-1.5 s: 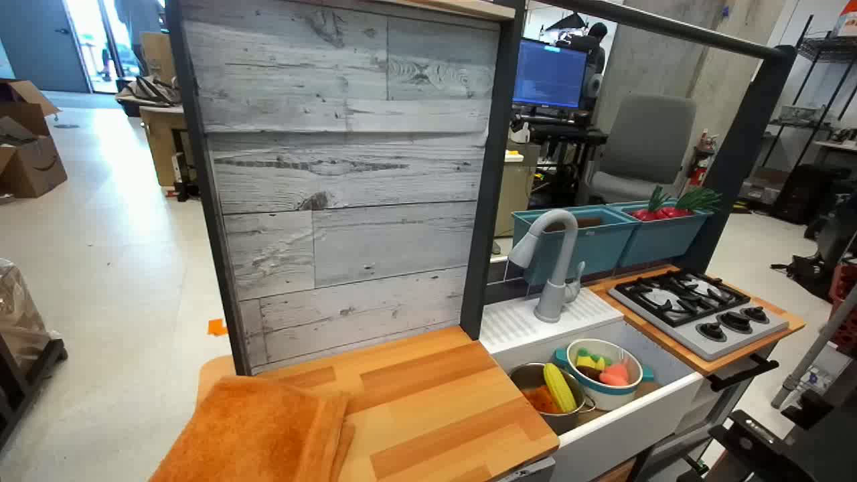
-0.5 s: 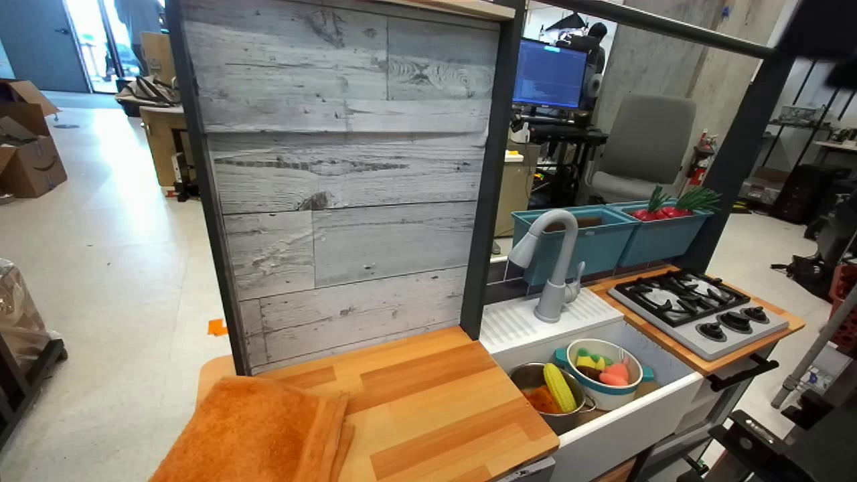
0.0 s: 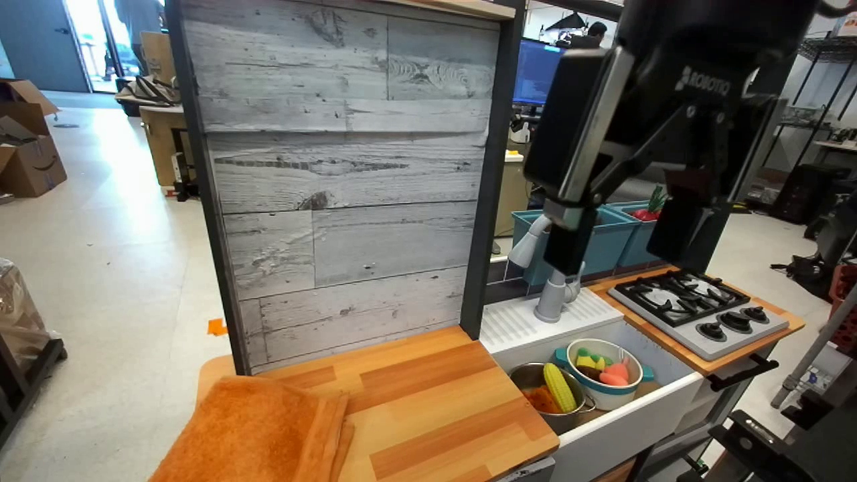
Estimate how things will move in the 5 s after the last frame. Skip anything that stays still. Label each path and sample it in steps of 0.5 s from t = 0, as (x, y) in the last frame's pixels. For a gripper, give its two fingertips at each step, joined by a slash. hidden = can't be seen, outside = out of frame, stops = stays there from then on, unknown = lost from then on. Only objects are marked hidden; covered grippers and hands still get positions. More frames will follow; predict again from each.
orange towel: (254, 446) (254, 446) (254, 446) (254, 446) (254, 446) (254, 446) (254, 446) (255, 446) (265, 450) (413, 412) (477, 390)
gripper: (654, 253)/(561, 264) (586, 231)/(491, 225) (468, 313)/(374, 319) (441, 348)/(349, 360) (441, 353)/(361, 371) (433, 363)/(353, 380) (350, 382)/(261, 413) (333, 412)/(252, 445) (365, 444)/outside (493, 427)/(433, 451) (551, 350)/(492, 363)

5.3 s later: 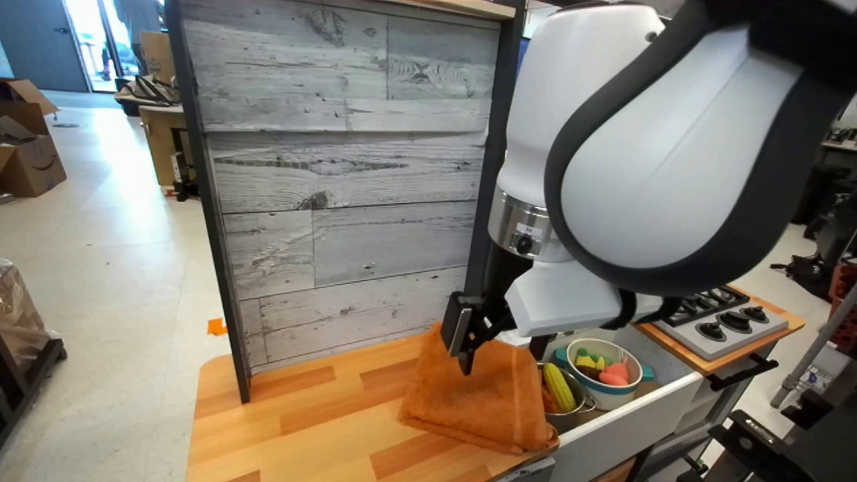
orange towel: (477, 390) (477, 390) (467, 397) (457, 406) (399, 430) (388, 427) (428, 409) (406, 428) hidden (449, 400) (402, 428)
gripper: (530, 353)/(466, 367) (529, 361)/(465, 375) (514, 391)/(455, 409) (509, 400)/(450, 418) (430, 463)/outside (411, 433)/(343, 451) (492, 411)/(431, 421) (401, 454)/(328, 480) (341, 464)/outside (448, 408)/(385, 428) (463, 415)/(402, 439)

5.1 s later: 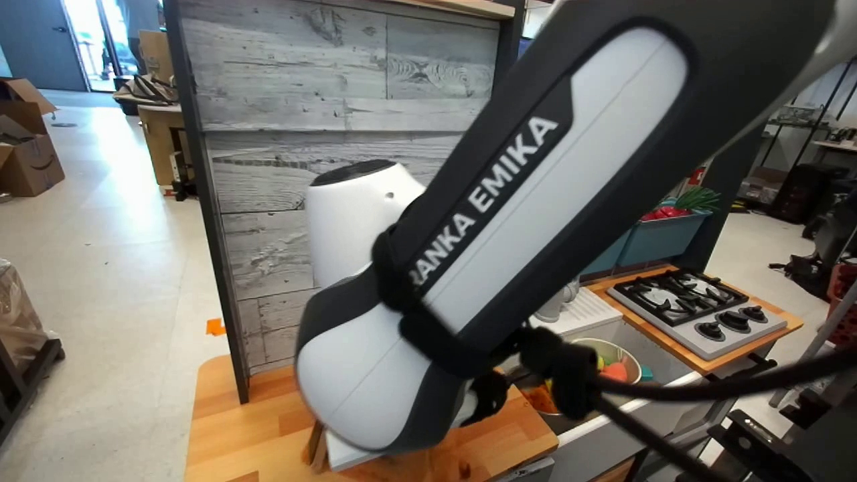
orange towel: (383, 439) hidden hidden (487, 396) (461, 397) (428, 398) (399, 399) hidden hidden hidden hidden
gripper: (433, 435)/(366, 463) outside (410, 448)/(338, 477) (524, 402)/(464, 415) (431, 441)/(361, 462) (344, 474)/outside (448, 404)/(387, 405) (413, 426)/(345, 433) outside outside outside

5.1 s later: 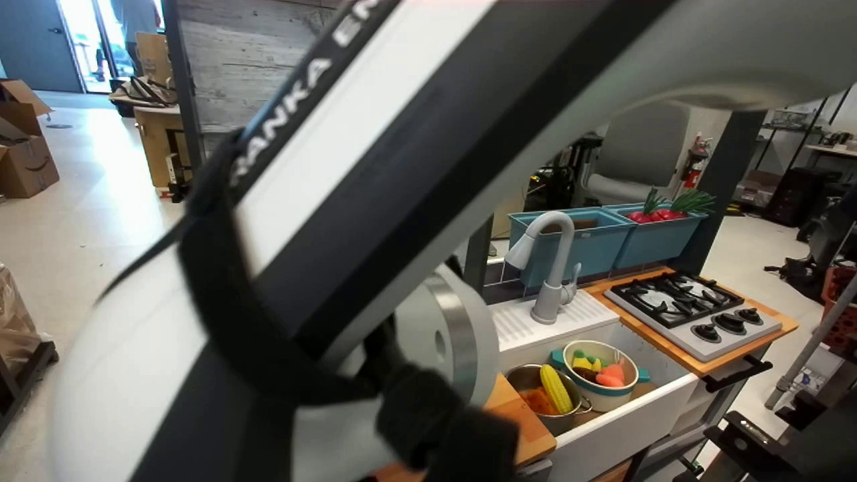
orange towel: hidden (412, 422) (494, 407) (407, 433) (384, 415) stops
gripper: outside (429, 434)/(417, 432) (497, 445)/(488, 444) outside (434, 417)/(365, 441) (499, 350)/(429, 372) (637, 356)/(576, 368) (613, 380)/(561, 388) (557, 388)/(538, 392) (544, 387)/(534, 389) (536, 385)/(534, 386)

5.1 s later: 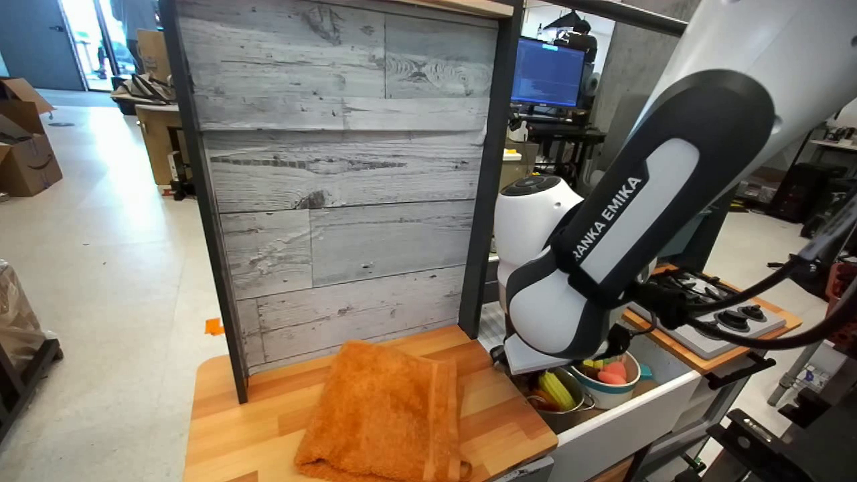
small orange-brown plush toy: (538, 394) (510, 356) (470, 317) (452, 332) (447, 338) stops
gripper: (534, 384)/(532, 385) (499, 338)/(497, 338) (477, 291)/(471, 292) (522, 307)/(483, 313) (594, 355)/(538, 371) (593, 366)/(539, 383) (580, 381)/(538, 395) (559, 388)/(539, 394) (569, 388)/(538, 399) (557, 389)/(538, 396) (545, 387)/(542, 388)

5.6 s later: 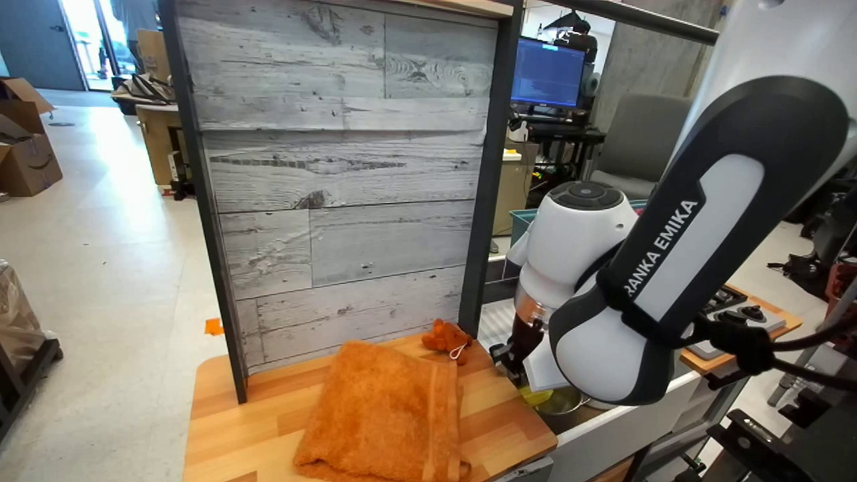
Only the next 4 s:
gripper: (528, 378)/(518, 381) (565, 386)/(528, 395) (591, 388)/(539, 397) (634, 345)/(580, 346) (671, 354)/(620, 352) (639, 366)/(586, 362) (633, 371)/(582, 367) (619, 381)/(590, 379) (606, 365)/(598, 364)

